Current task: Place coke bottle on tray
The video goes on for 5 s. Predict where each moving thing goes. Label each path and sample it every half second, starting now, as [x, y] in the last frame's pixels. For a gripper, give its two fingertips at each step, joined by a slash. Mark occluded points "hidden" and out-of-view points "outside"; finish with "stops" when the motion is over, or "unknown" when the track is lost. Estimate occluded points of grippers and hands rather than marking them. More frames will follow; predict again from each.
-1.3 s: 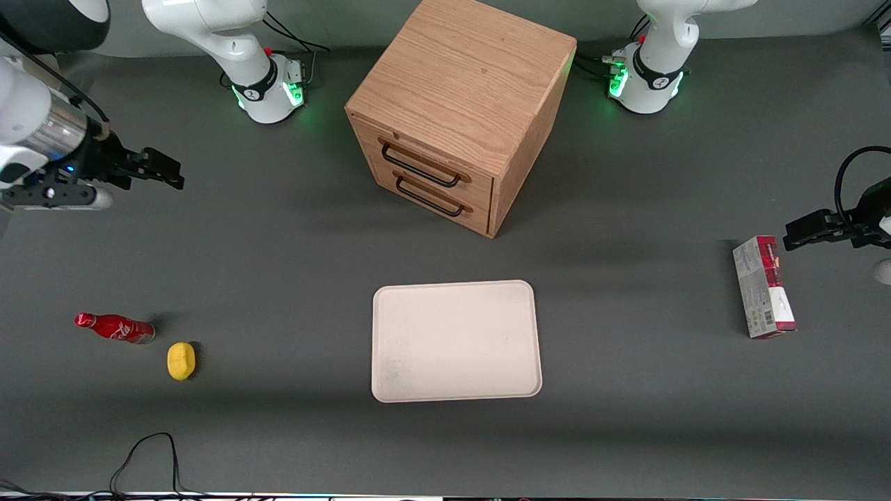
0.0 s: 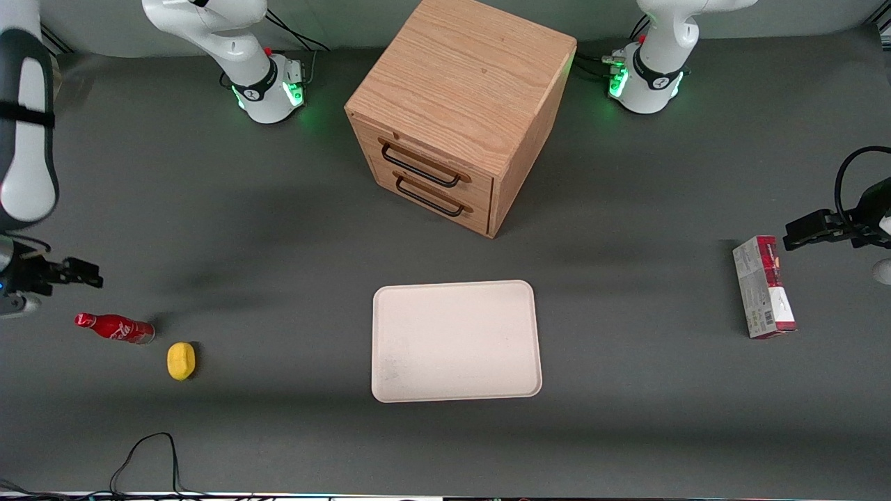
red coke bottle: [120, 328] [120, 328] [120, 328] [123, 327] [138, 315] [205, 308] [294, 318] [364, 356] [387, 364] stops
gripper: [56, 293]/[102, 286] [74, 330]/[115, 320] [78, 332]/[110, 324] [90, 331]/[103, 327] [98, 322]/[111, 319] [146, 307]/[162, 306] [282, 319]/[298, 317] [359, 357]/[373, 354] [364, 365]/[390, 360] [312, 339]/[359, 335] [198, 252]/[244, 254]

